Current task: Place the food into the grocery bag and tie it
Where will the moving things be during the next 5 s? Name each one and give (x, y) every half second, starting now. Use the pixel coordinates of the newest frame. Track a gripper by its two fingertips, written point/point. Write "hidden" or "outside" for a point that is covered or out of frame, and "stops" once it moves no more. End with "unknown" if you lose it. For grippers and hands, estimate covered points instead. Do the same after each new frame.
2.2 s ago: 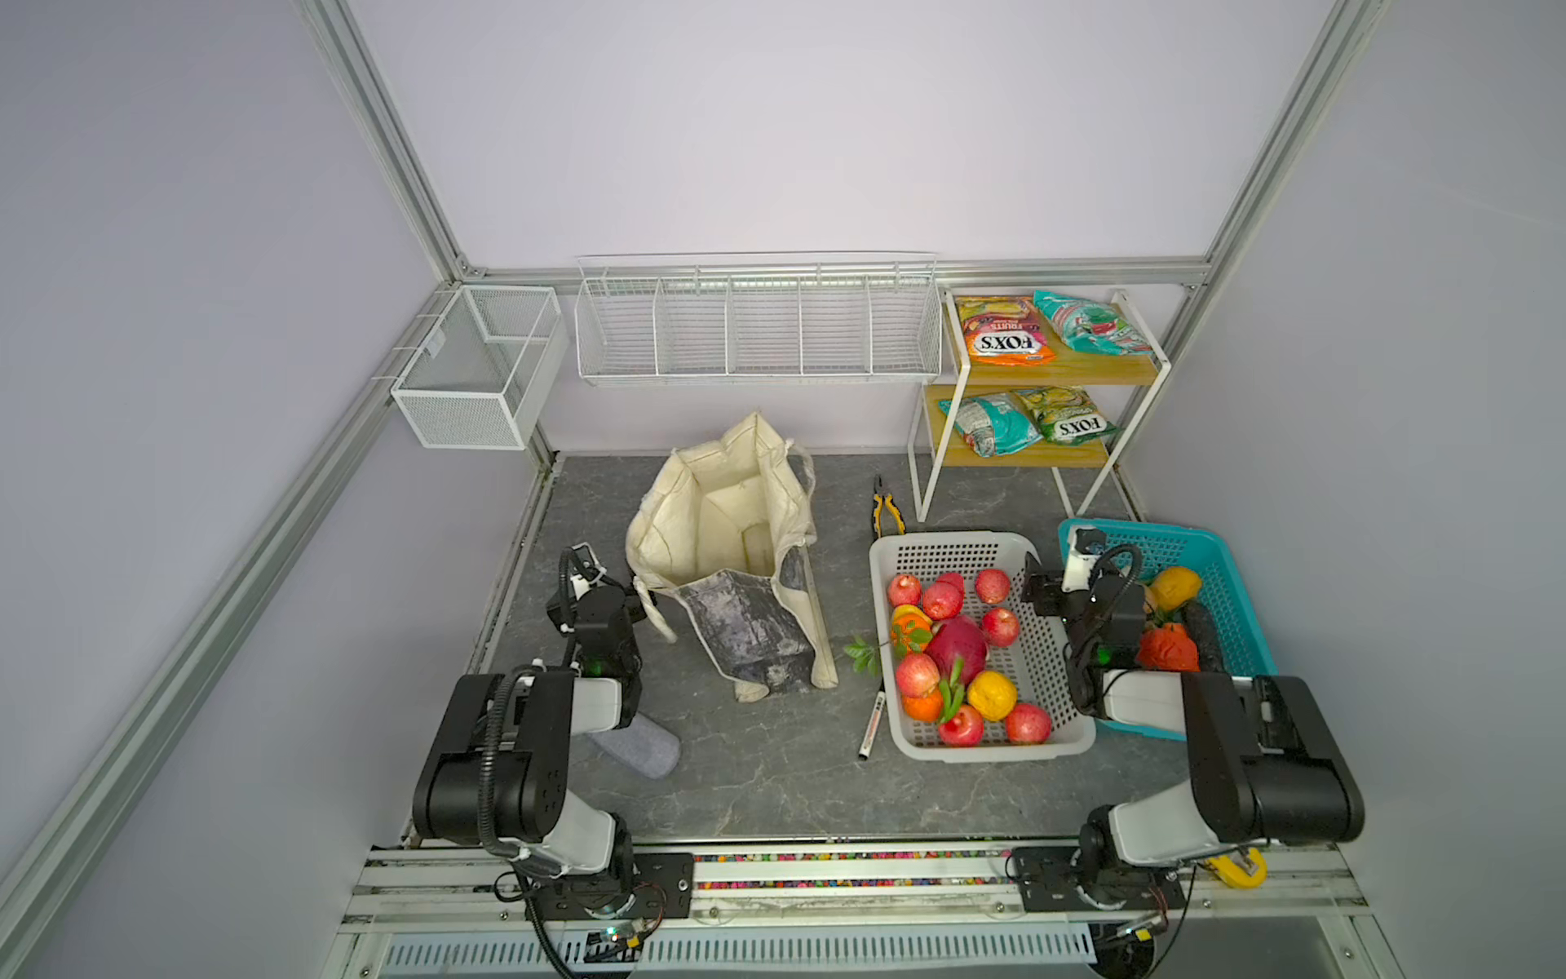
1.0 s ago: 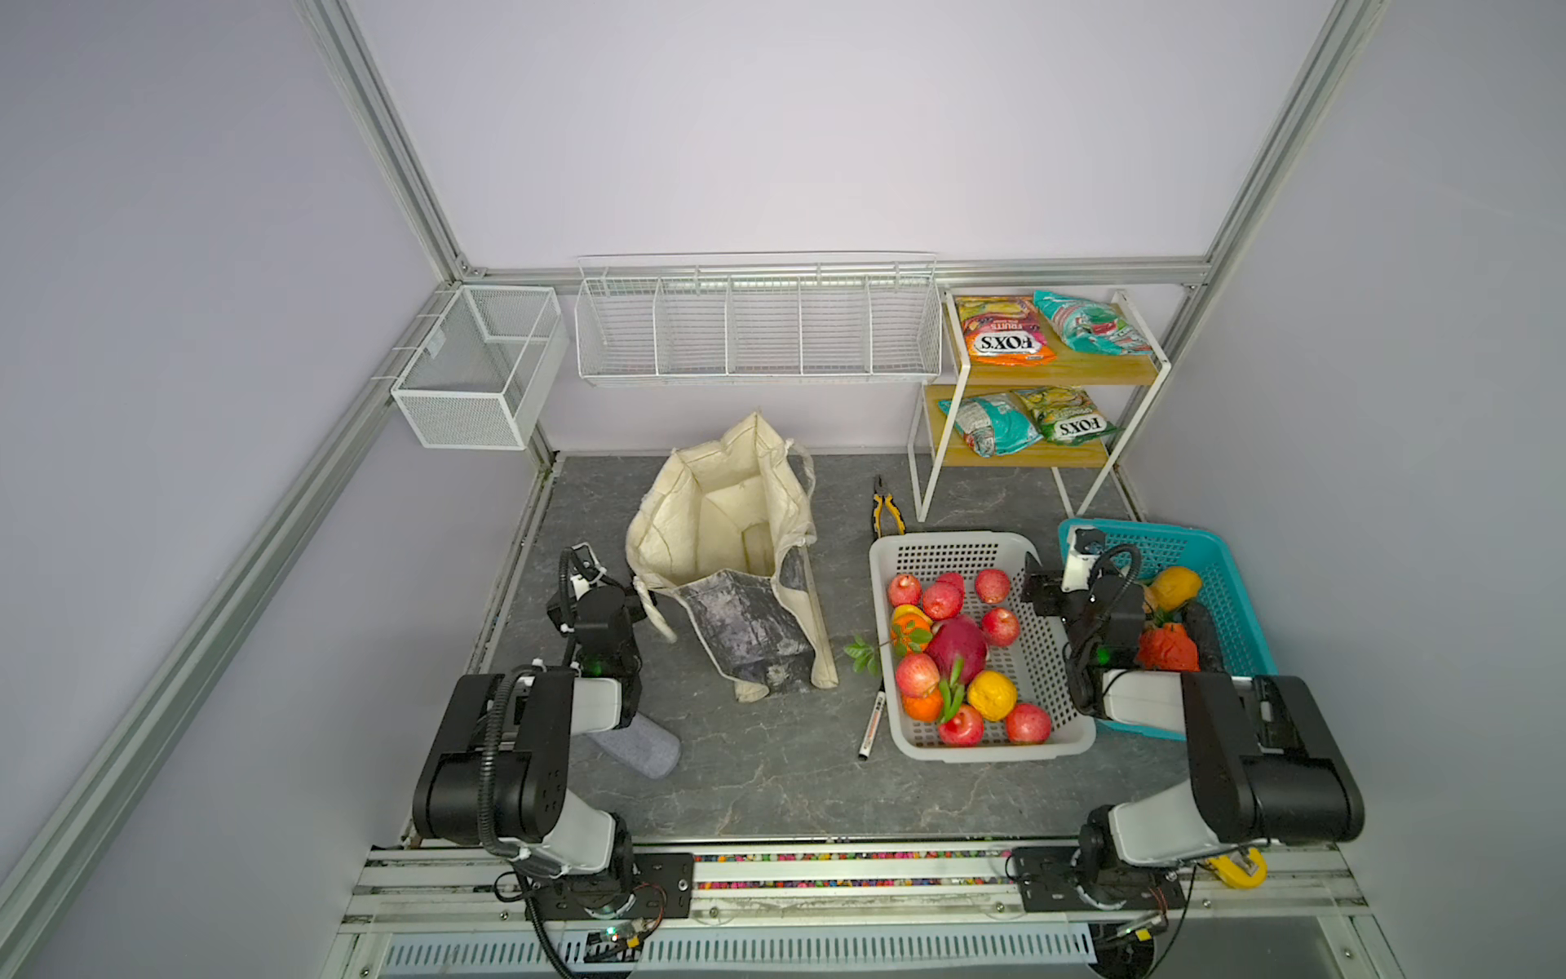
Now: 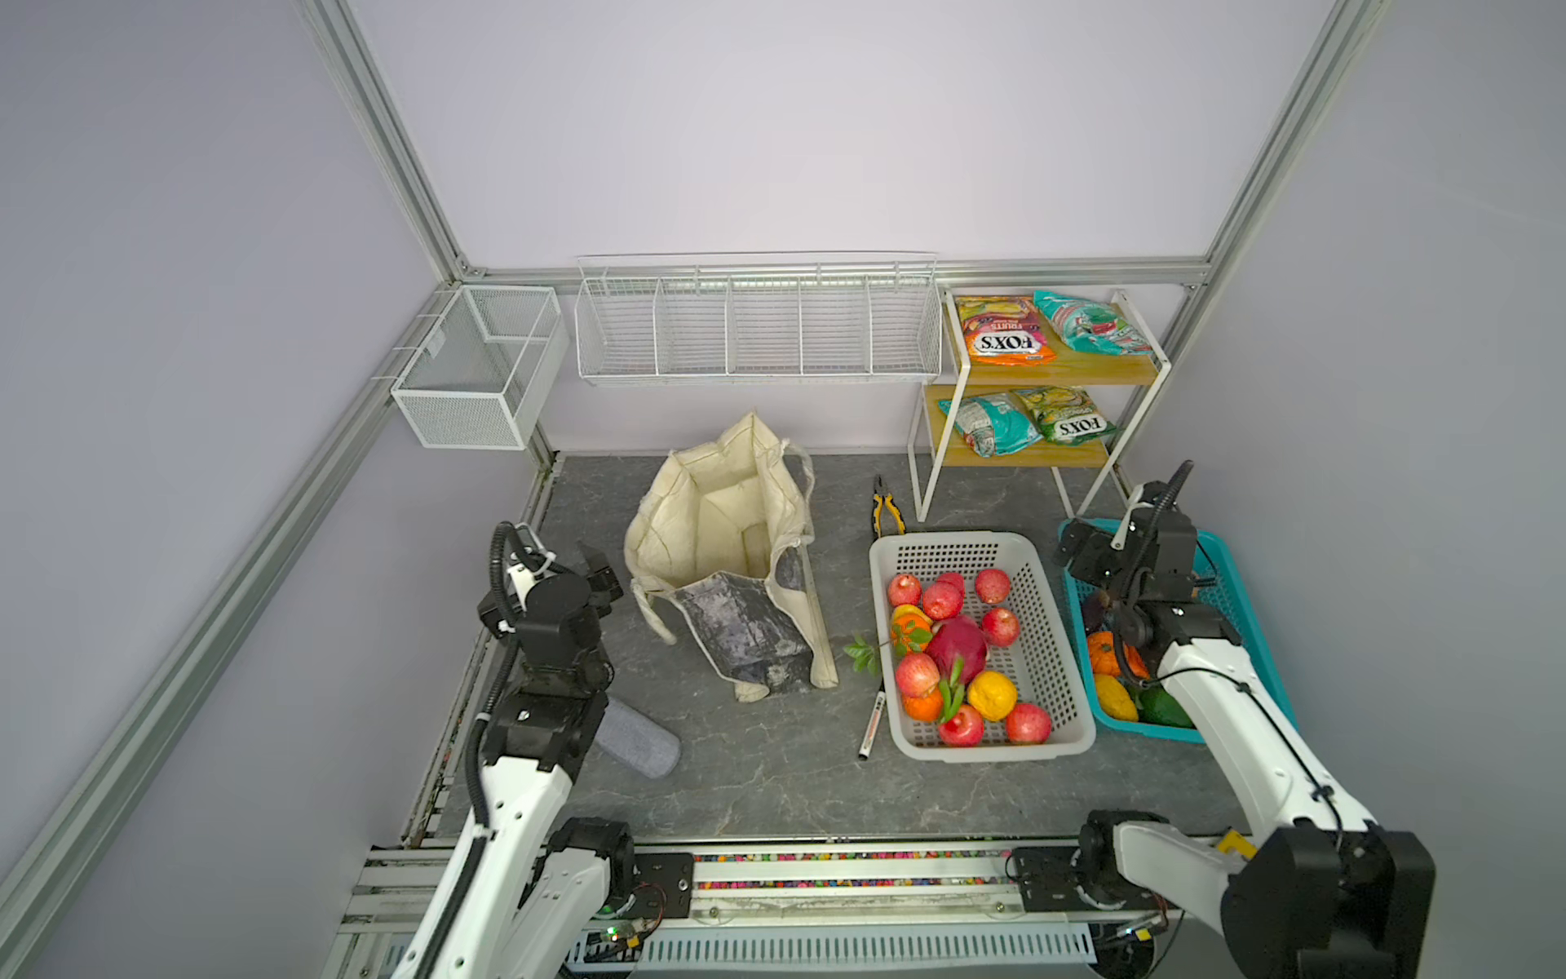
cream canvas grocery bag: (732, 558) (732, 558) (732, 558) (732, 558) (732, 556) (732, 560) (750, 603) (762, 651) (764, 663) stops
left gripper: (580, 546)/(612, 565) (595, 560)/(619, 587) (614, 548)/(638, 573) (631, 534)/(653, 560) (644, 522)/(658, 541) (644, 520)/(652, 530) (645, 581)/(653, 591) (653, 643)/(660, 653) stops
right gripper: (1060, 558)/(1072, 526) (986, 546)/(996, 514) (834, 548)/(839, 510) (781, 534)/(787, 499) (786, 521)/(793, 498) (796, 532)/(799, 520) (845, 579)/(846, 567) (862, 630)/(862, 618) (845, 639)/(845, 626) (870, 631)/(867, 602) (920, 622)/(913, 570)

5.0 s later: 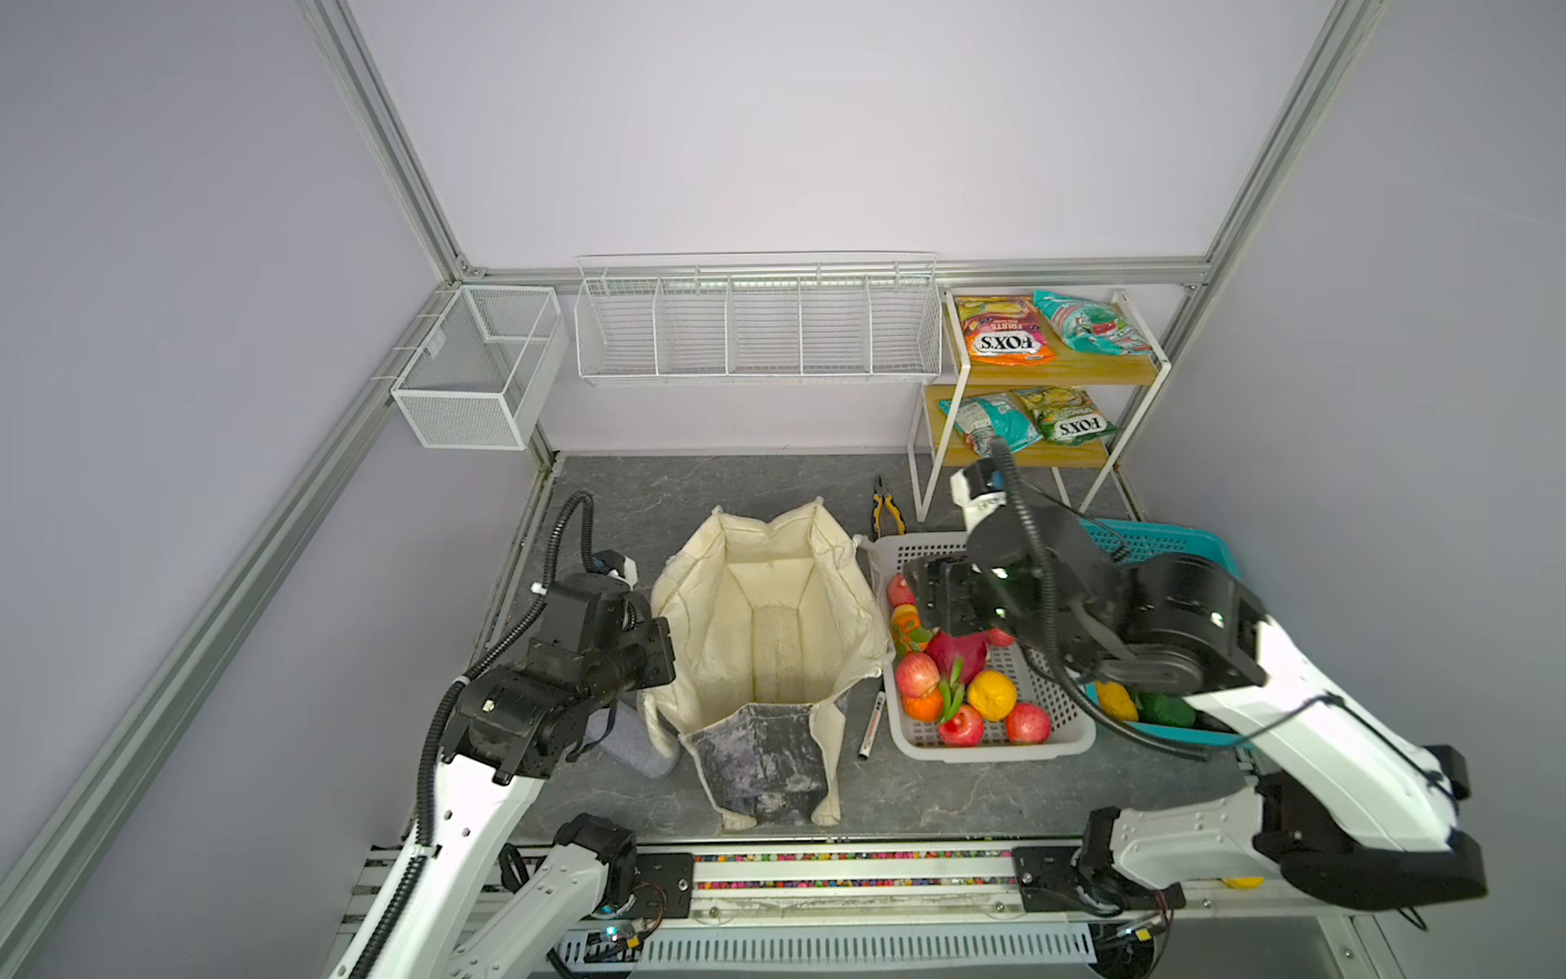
red apple: (918, 673) (918, 673) (918, 673) (918, 673) (917, 674) (915, 678) (915, 678) (915, 677) (917, 676) (933, 672) (976, 646)
right gripper: (920, 622)/(913, 570) (1008, 693)/(1003, 649) (975, 717)/(980, 673) (938, 707)/(944, 663) (916, 693)/(925, 653) (903, 688)/(918, 651) (898, 685)/(918, 653) (899, 684)/(919, 653) (902, 683)/(921, 653) (924, 679)/(937, 648) (983, 664)/(977, 622)

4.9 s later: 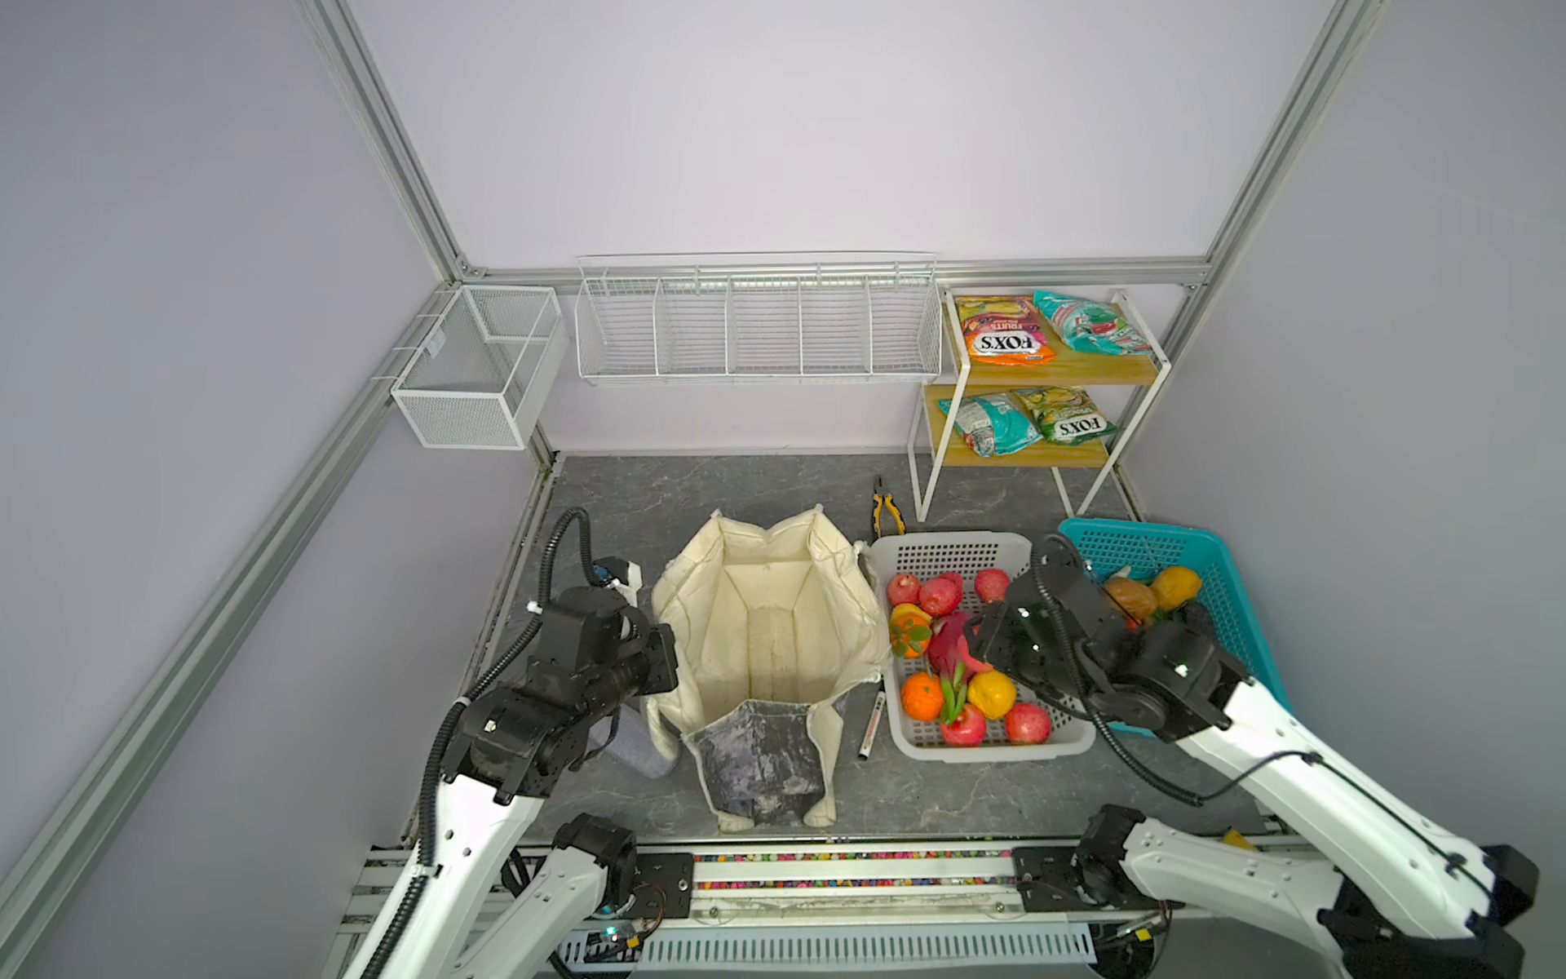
red apple: (974, 649) (986, 636) (927, 634) hidden (766, 653) (776, 677) stops
right gripper: (979, 666)/(976, 624) (998, 658)/(979, 612) (937, 658)/(915, 614) (790, 642)/(772, 602) (755, 660)/(773, 633) (759, 685)/(790, 665) (746, 690)/(800, 671) (744, 658)/(795, 636) (920, 609)/(905, 556) (964, 664)/(974, 622) (976, 687)/(1009, 669)

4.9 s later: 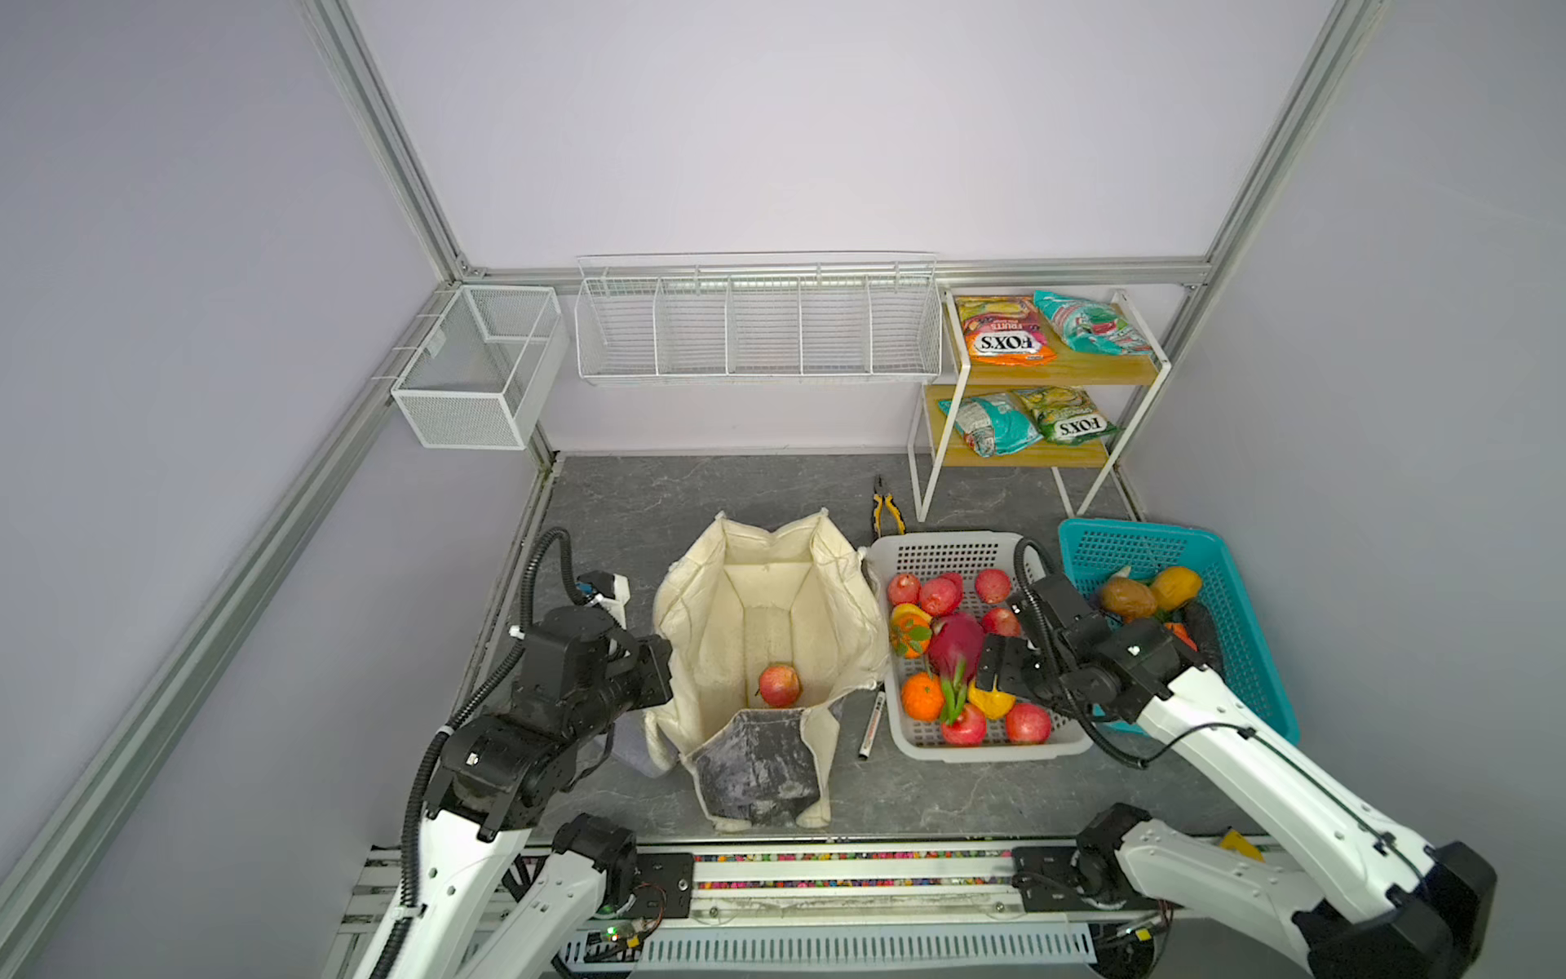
round yellow citrus fruit: (991, 695) (991, 695) (989, 695) (987, 693) (986, 693) (999, 671) (1014, 645) (1009, 609) (920, 575) (787, 592) (767, 651)
right gripper: (976, 688)/(1008, 666) (974, 686)/(1014, 684) (972, 681)/(1014, 698) (973, 676)/(1009, 700) (974, 676)/(1008, 700) (990, 655)/(1018, 684) (1010, 629)/(1030, 664) (1005, 596)/(1025, 632) (912, 564)/(936, 601) (772, 577)/(795, 614) (746, 648)/(783, 653)

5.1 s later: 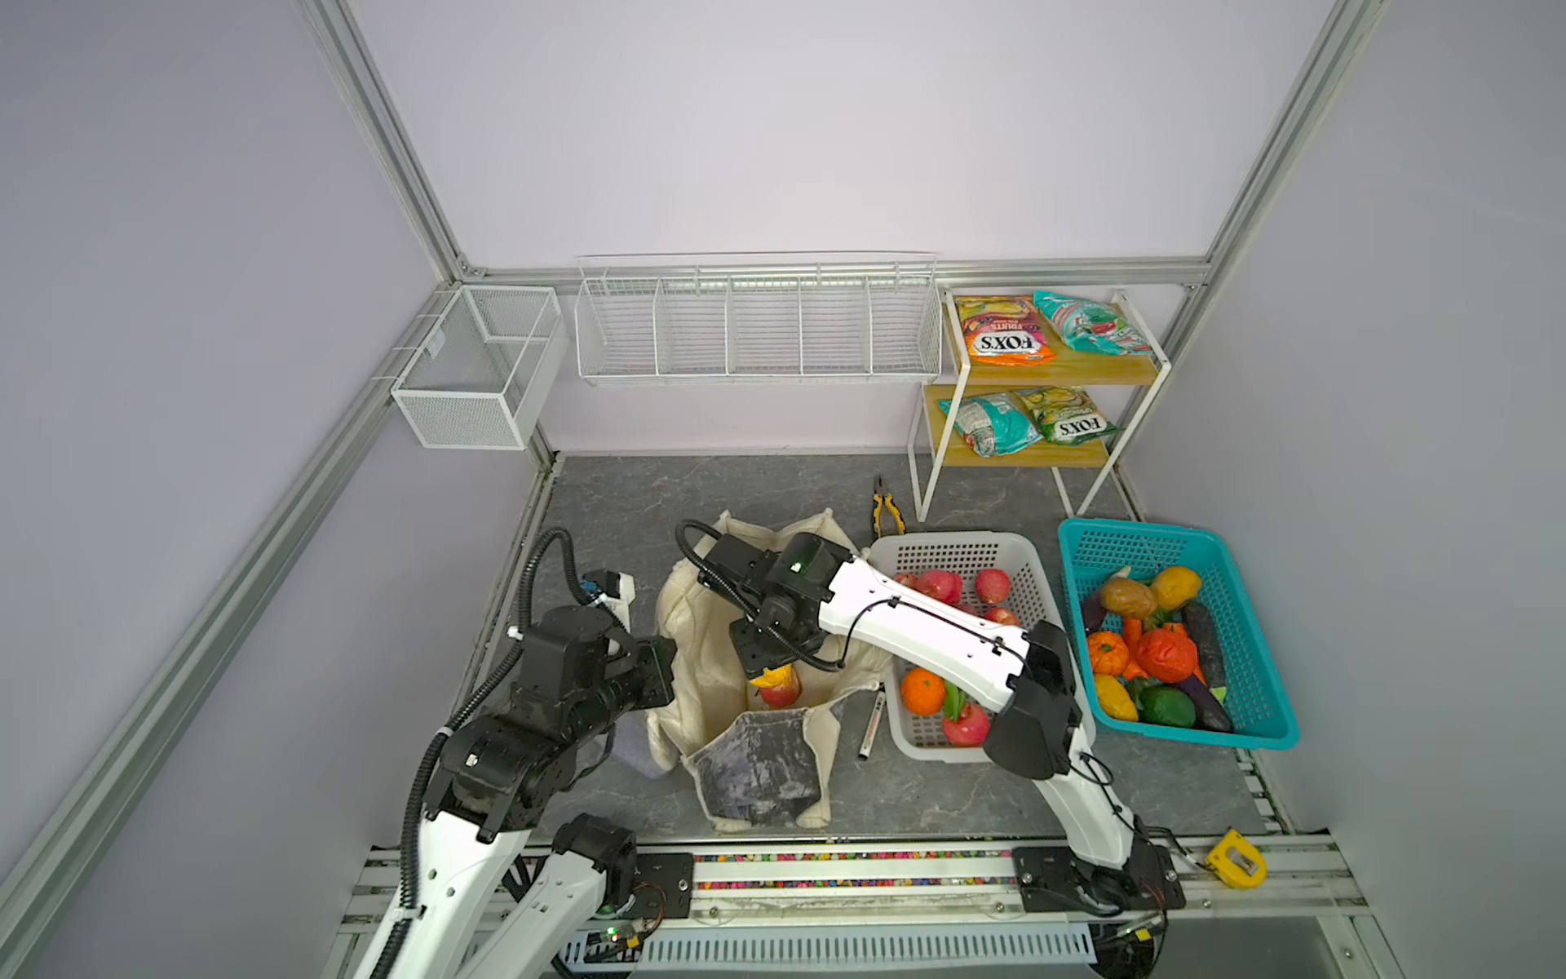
right gripper: (746, 663)/(788, 661) (736, 687)/(790, 680) (754, 626)/(797, 645) (824, 543)/(837, 597) (965, 551)/(977, 602) (953, 585)/(974, 633) (925, 600)/(949, 656) (900, 605)/(930, 658) (893, 607)/(925, 656) (898, 612)/(920, 651) (908, 597)/(927, 639)

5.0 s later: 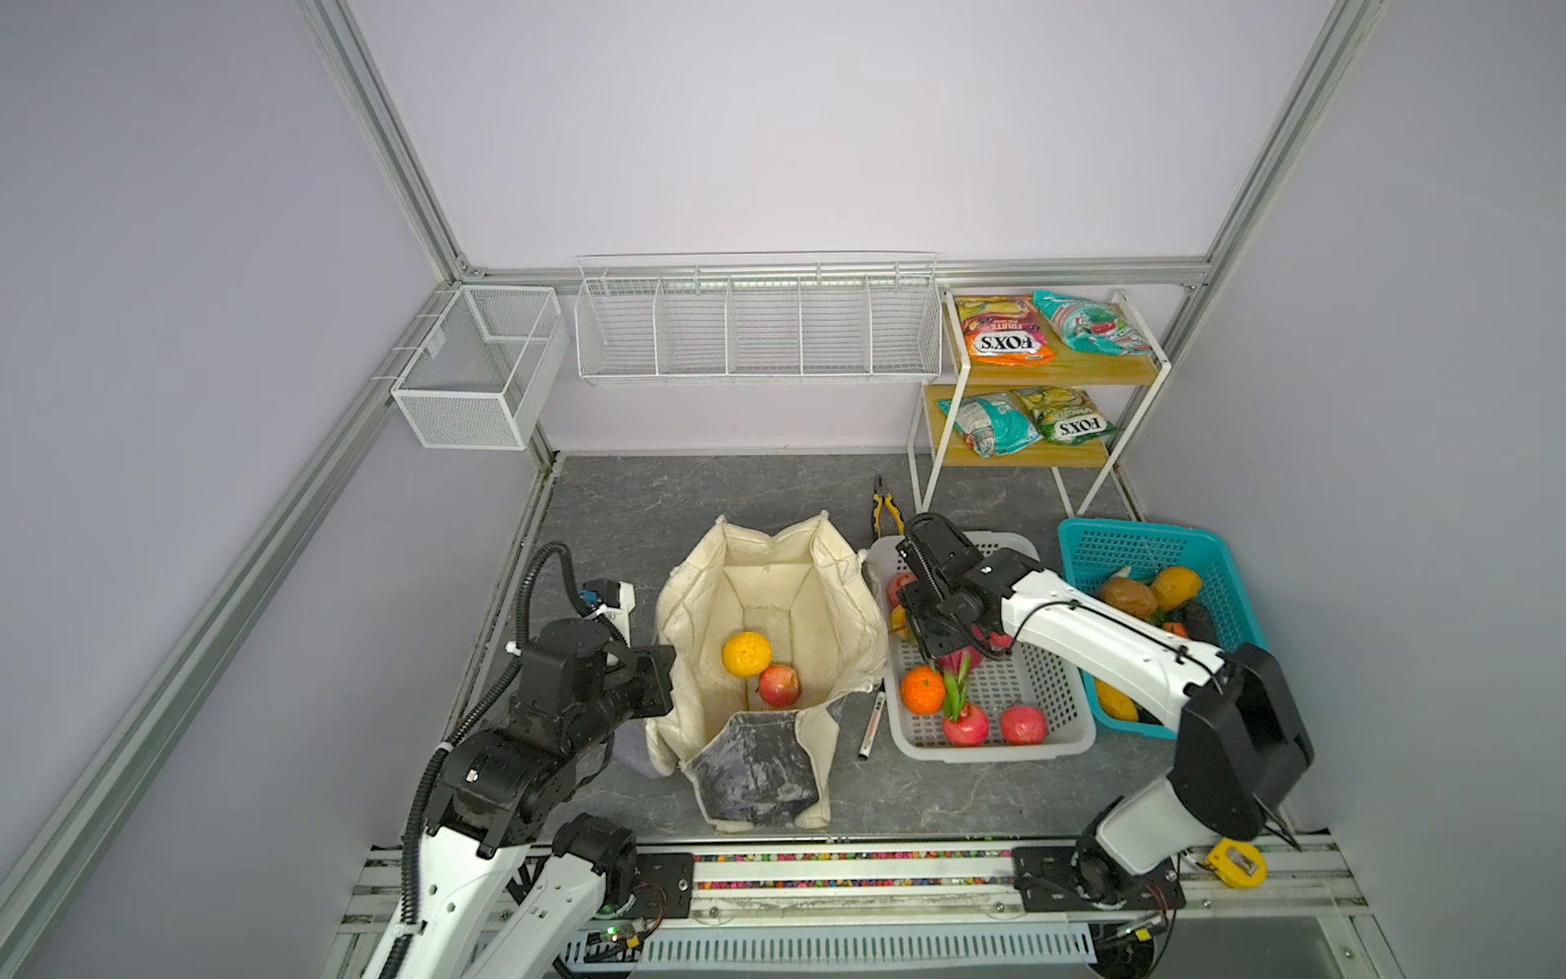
orange with green leaves: (918, 614) (925, 561) (805, 538) hidden hidden hidden hidden hidden hidden hidden (761, 695)
right gripper: (908, 597)/(927, 639) (917, 542)/(927, 587) (812, 524)/(798, 568) (773, 589)/(772, 630) (740, 649)/(753, 686) (735, 680)/(763, 710) (734, 692)/(773, 712) (738, 695)/(791, 710) (809, 685)/(842, 712) (880, 674)/(894, 713) (937, 666)/(935, 715)

